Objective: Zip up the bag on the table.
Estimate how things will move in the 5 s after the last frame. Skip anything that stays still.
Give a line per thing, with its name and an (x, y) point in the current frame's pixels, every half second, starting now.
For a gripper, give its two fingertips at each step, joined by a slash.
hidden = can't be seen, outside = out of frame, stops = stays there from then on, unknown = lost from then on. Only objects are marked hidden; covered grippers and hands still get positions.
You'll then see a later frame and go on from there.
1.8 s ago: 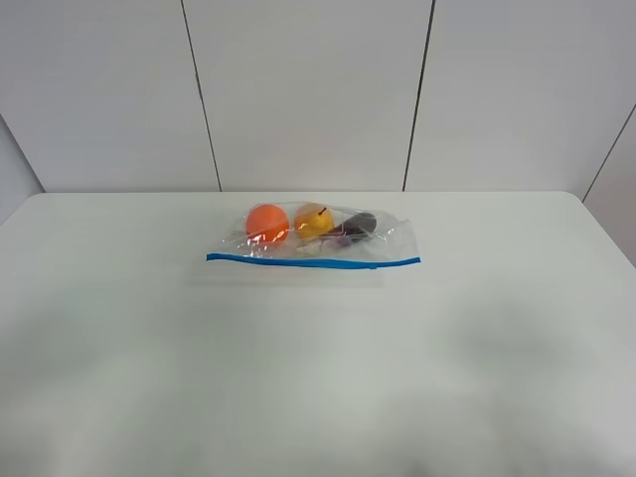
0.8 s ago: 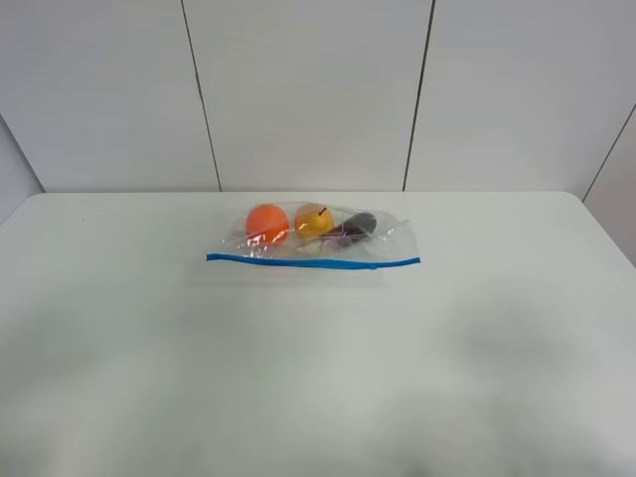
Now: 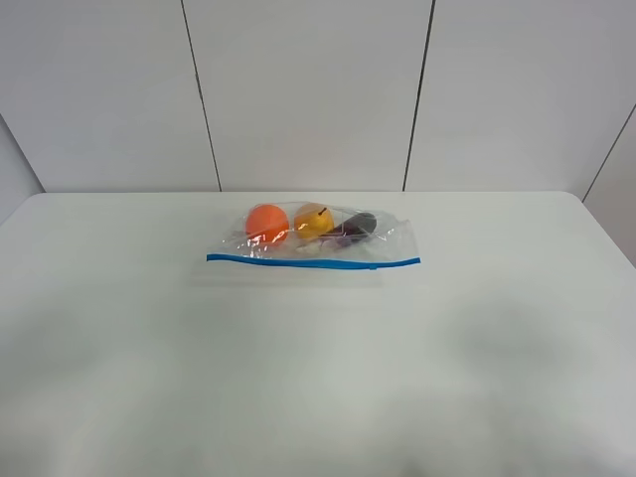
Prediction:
right gripper: outside outside (546, 196)/(611, 234) (461, 212)/(502, 256) (433, 239)/(464, 277) (415, 247)/(440, 282) (396, 243)/(416, 272) (381, 244)/(400, 271) (372, 248)/(392, 274) (384, 254)/(400, 276) (390, 261)/(396, 271)

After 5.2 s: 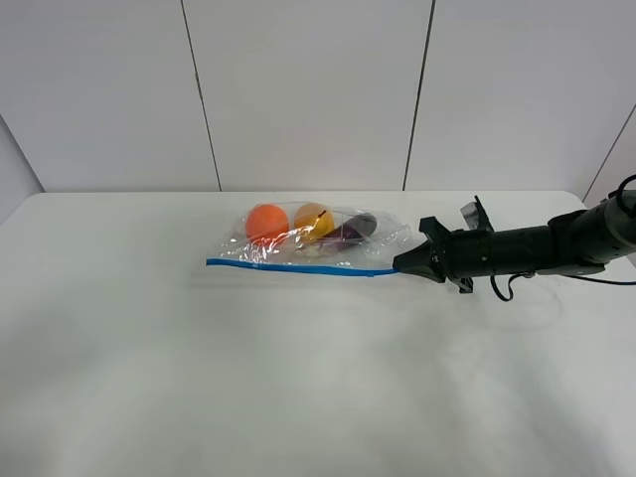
clear zip bag with blue zipper holding fruit: (314, 241) (312, 232) (312, 225) (312, 226) stops
left gripper: outside outside (8, 204)/(38, 329) (157, 155)/(182, 249) (247, 169)/(259, 251) (340, 208)/(341, 278) (360, 214)/(365, 278) (371, 219)/(379, 278) (361, 220)/(369, 273) (367, 232)/(373, 267) (369, 247)/(371, 255)
right gripper: (393, 264)/(394, 268) (386, 254)/(387, 259) (387, 237)/(388, 242) (388, 239)/(389, 244) (390, 240)/(391, 245) stops

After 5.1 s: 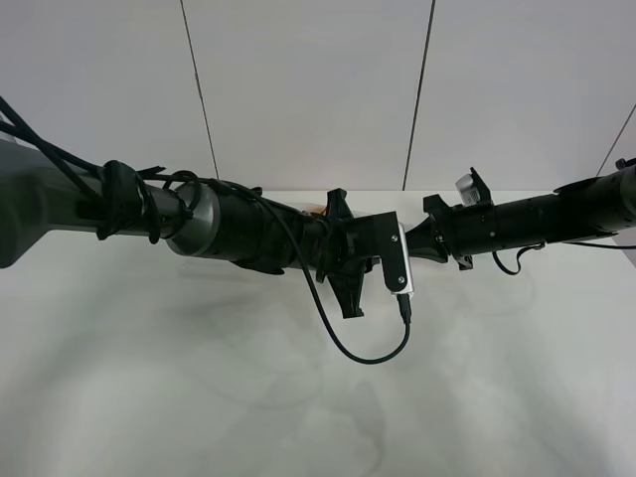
clear zip bag with blue zipper holding fruit: (315, 230) (314, 228) (319, 224) (325, 222) (327, 222) (327, 225) (328, 229) (328, 232) (328, 234) stops
left gripper: (370, 249)/(371, 253) (359, 246)/(360, 250) (307, 226)/(308, 230) (265, 214)/(266, 218) (238, 208)/(239, 212) (233, 208)/(235, 213) (259, 189)/(259, 207) (319, 147)/(313, 187) (321, 132)/(310, 179) (258, 145)/(247, 185) (196, 158)/(184, 191)
right gripper: (390, 244)/(391, 249) (388, 243)/(389, 248) (389, 243)/(390, 248) (388, 245)/(389, 250) (387, 247)/(388, 252) (392, 253)/(393, 258) (396, 258)/(397, 263) (397, 261)/(398, 266) (397, 263)/(399, 268) stops

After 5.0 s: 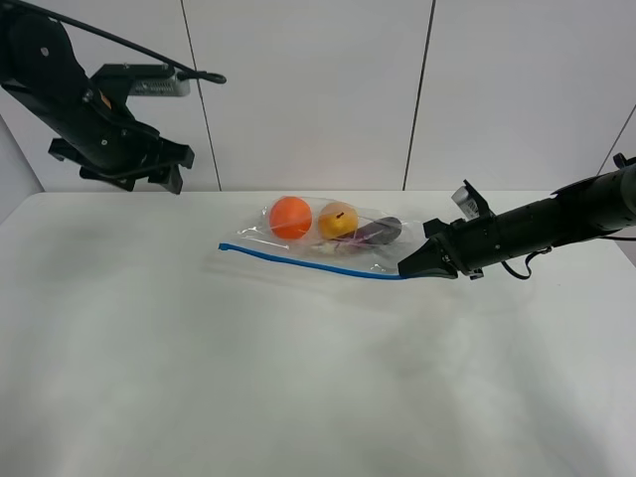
clear zip bag with blue zipper holding fruit: (328, 238) (328, 240) (328, 241) (328, 242) (328, 243) (329, 244) (329, 244) (331, 250) (332, 254) stops
left gripper: (191, 159)/(179, 192) (175, 171)/(162, 197) (159, 184)/(146, 203) (150, 191)/(136, 206) outside outside outside outside outside outside outside
right gripper: (397, 268)/(399, 273) (398, 270)/(400, 275) (398, 271)/(400, 276) (399, 273)/(401, 278) (399, 275)/(401, 280) (399, 277)/(401, 282) (400, 276)/(402, 283) (398, 274)/(412, 284) (407, 260)/(428, 269) (421, 244)/(444, 249) (424, 238)/(447, 243)

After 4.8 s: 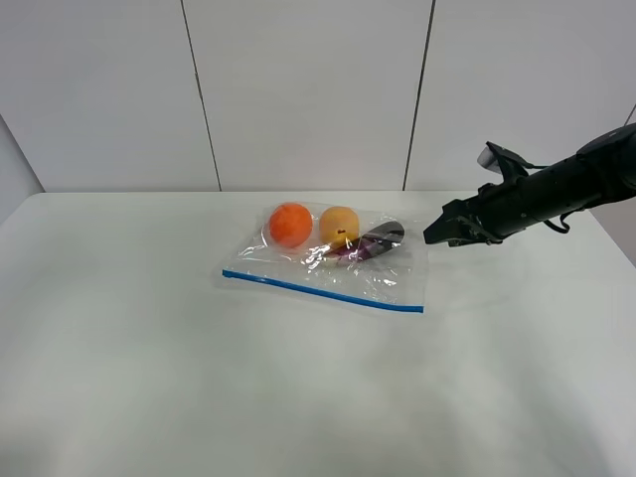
right gripper: (424, 238)/(447, 243) (424, 238)/(447, 243) (424, 238)/(447, 243) (446, 246)/(468, 244) (478, 196)/(500, 202) (504, 157)/(520, 173) (539, 117)/(543, 146) (624, 44)/(618, 81) outside outside outside

